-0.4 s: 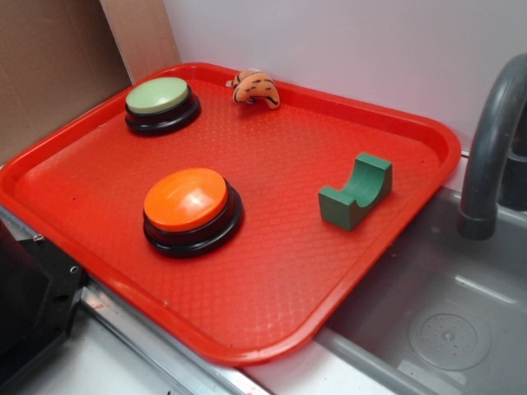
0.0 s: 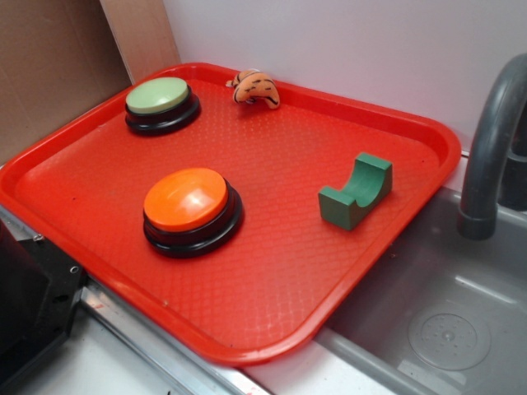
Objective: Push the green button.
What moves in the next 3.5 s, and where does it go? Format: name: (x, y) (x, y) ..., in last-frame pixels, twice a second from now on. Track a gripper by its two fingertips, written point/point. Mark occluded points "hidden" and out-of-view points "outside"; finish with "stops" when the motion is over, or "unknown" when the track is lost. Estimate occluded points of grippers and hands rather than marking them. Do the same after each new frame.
robot's right gripper: outside (85, 24)/(145, 30) (122, 56)/(177, 47) (123, 84)/(175, 81) (131, 93)/(182, 89) (129, 95)/(180, 93) (116, 72)/(169, 68) (112, 60)/(165, 54)

